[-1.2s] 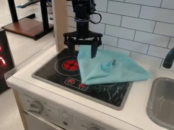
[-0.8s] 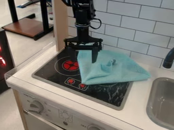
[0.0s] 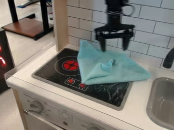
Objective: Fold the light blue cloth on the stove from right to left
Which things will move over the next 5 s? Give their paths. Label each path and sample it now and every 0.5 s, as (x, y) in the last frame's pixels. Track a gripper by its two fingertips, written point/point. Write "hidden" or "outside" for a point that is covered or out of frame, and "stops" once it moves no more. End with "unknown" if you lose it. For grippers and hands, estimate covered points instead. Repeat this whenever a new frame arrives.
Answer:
light blue cloth: (108, 66) (108, 66) (109, 66) (110, 66) (112, 66) (112, 65) (111, 64) (108, 65) (103, 68) (99, 69) (97, 70)
black robot gripper: (104, 52)/(125, 50) (125, 62)/(145, 63) (133, 71)/(152, 72) (137, 73)/(151, 74) (140, 74)/(148, 74) (136, 66)/(143, 65) (132, 57)/(138, 56) (117, 57)/(123, 56) (94, 63)/(100, 63) (87, 74)/(92, 74) (80, 80)/(89, 80)

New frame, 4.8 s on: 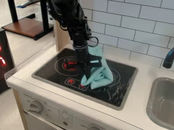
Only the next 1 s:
black robot gripper: (83, 80)/(88, 80) (75, 80)/(91, 80) (73, 76)/(93, 75)

